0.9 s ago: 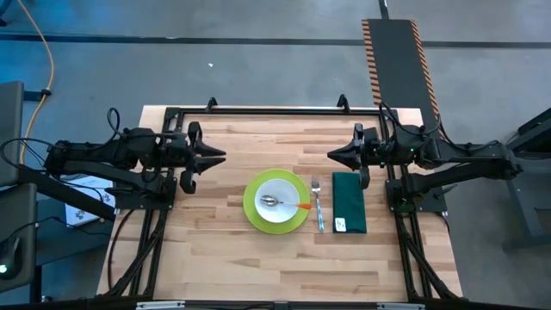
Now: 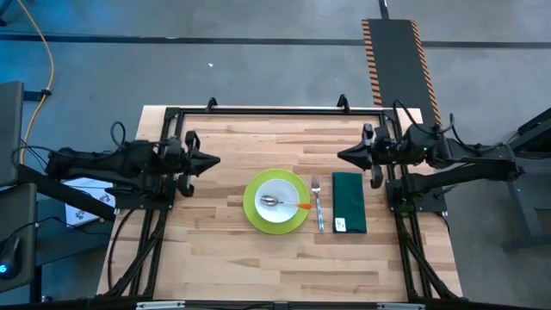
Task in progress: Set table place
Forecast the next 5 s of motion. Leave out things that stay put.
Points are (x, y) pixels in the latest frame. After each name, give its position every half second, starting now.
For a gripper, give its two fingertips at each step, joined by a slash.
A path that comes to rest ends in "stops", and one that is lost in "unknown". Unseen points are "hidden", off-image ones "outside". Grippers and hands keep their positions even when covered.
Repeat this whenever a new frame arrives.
robot's left gripper: (221, 160)/(221, 160) (218, 169)/(218, 169) (217, 176)/(217, 176) (217, 182)/(217, 182) (217, 177)/(217, 177) stops
robot's right gripper: (337, 155)/(337, 155) (339, 154)/(339, 154) (339, 152)/(339, 152) (341, 151)/(341, 151) (351, 148)/(351, 148) (354, 161)/(354, 161) (364, 164)/(364, 164) (353, 172)/(353, 172) (348, 174)/(348, 174) (345, 178)/(345, 178) (345, 178)/(345, 178)

